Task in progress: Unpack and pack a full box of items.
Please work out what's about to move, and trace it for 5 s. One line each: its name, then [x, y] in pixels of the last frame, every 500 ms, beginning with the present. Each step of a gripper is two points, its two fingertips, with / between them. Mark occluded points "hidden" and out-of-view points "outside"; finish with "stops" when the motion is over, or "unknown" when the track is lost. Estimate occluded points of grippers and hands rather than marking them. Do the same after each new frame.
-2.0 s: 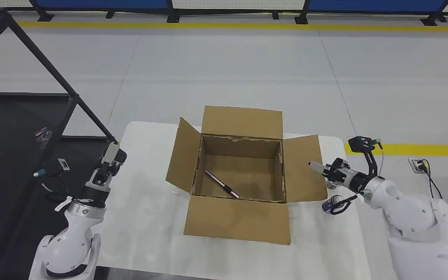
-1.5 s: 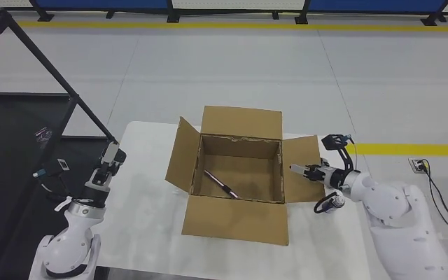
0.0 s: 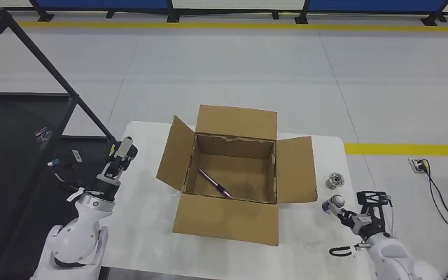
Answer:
blue and silver cylinder: [333, 204] [334, 203] [341, 181] hidden hidden hidden hidden [223, 168] stops
robot's left gripper: [128, 145]/[129, 139] [127, 146]/[127, 139] [124, 147]/[124, 140] [115, 152]/[112, 146] [109, 156]/[103, 150] stops
robot's right gripper: [327, 205]/[367, 205] [321, 201]/[351, 202] [335, 181]/[345, 182] [293, 146]/[305, 145] [219, 166]/[229, 161] [218, 167]/[227, 164] [203, 169]/[236, 155] [227, 155]/[269, 142] [338, 153]/[384, 165] [322, 178]/[361, 184] [323, 177]/[345, 182]

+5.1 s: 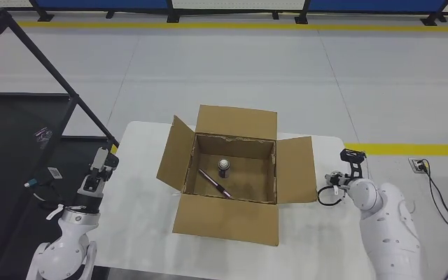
round silver metal part: [335, 179] [336, 147] [267, 166] [244, 174] [243, 176] [243, 176] [243, 176] [243, 176] [243, 176] [243, 176] hidden
robot's left gripper: [109, 156]/[103, 150] [109, 156]/[103, 150] [109, 156]/[103, 150] [109, 156]/[103, 150] [109, 156]/[103, 150] [109, 156]/[103, 150] [142, 162]/[148, 159] [177, 168]/[194, 173] [197, 169]/[218, 173] [200, 170]/[223, 171] [199, 171]/[221, 168]
robot's right gripper: [327, 176]/[342, 179] [338, 139]/[356, 142] [237, 164]/[253, 156] [234, 172]/[248, 166] [233, 174]/[250, 166] [227, 174]/[257, 162] [235, 167]/[274, 153] [257, 156]/[292, 150] [306, 149]/[320, 162] [288, 164]/[285, 165] [234, 173]/[251, 165]

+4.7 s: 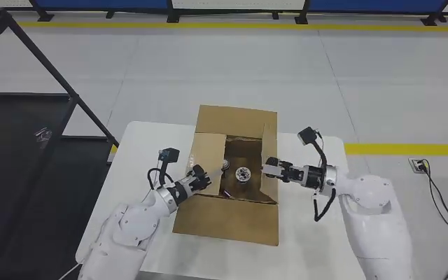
robot's left gripper: [200, 171]/[222, 170] [198, 171]/[220, 166] [197, 171]/[219, 164] [192, 164]/[212, 156] [155, 180]/[161, 177] [168, 220]/[169, 218] [180, 216]/[175, 217] [179, 199]/[176, 197] [184, 189]/[177, 186] [179, 170]/[177, 164] [185, 164]/[192, 157]
robot's right gripper: [263, 169]/[266, 165] [227, 173]/[249, 166] [229, 169]/[251, 167] [233, 163]/[251, 162] [236, 160]/[254, 160] [263, 124]/[271, 137] [276, 112]/[287, 132] [276, 110]/[285, 132] [276, 104]/[276, 127] [285, 99]/[278, 118] [279, 115]/[270, 129]

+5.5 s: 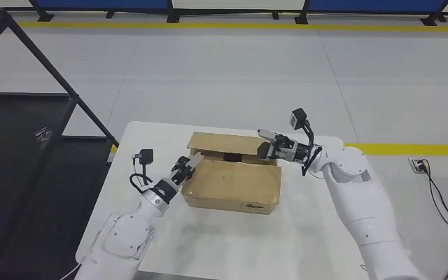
clear tape strip: hidden hidden [179, 183] [179, 183] [179, 183] [179, 183] [179, 183] [179, 183] [179, 181] [178, 178] [177, 169]
robot's left gripper: [187, 162]/[201, 154] [191, 160]/[207, 152] [140, 149]/[139, 137] [115, 162]/[103, 151] [155, 176]/[143, 155] [167, 181]/[158, 157] [144, 180]/[169, 169] [139, 181]/[168, 172] [150, 174]/[185, 177] [153, 167]/[188, 172] [140, 163]/[176, 161]
robot's right gripper: [260, 130]/[259, 150] [251, 140]/[253, 159] [248, 147]/[253, 162] [245, 147]/[252, 161] [243, 151]/[251, 164] stops

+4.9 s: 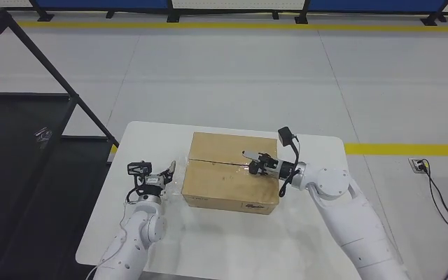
clear tape strip: [176, 169] [177, 172] [167, 163] [158, 154] [144, 146] [143, 157] [170, 171] stops
robot's left gripper: [140, 163]/[176, 162] [143, 165]/[179, 165] [129, 160]/[166, 155] [108, 155]/[151, 148] [87, 151]/[135, 146] [70, 147]/[120, 141] [92, 161]/[129, 150] [120, 172]/[125, 153] [166, 187]/[155, 157] [176, 189]/[163, 158] [184, 182]/[172, 152]

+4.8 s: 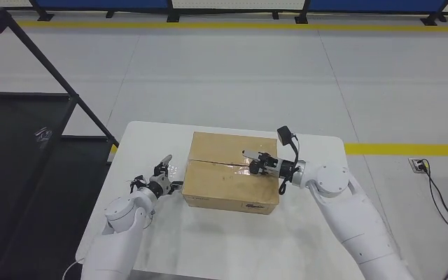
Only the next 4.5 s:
clear tape strip: [173, 171] [171, 164] [168, 158] [166, 151] [166, 153] [166, 154] [163, 151] [156, 149] [150, 143] [146, 135]
robot's left gripper: [182, 185]/[169, 155] [186, 180]/[171, 152] [178, 162]/[153, 140] [172, 160]/[146, 139] [180, 175]/[164, 151] [186, 173]/[170, 148] [172, 157]/[147, 137] [159, 149]/[126, 131] [151, 143]/[115, 127] [150, 132]/[112, 117]

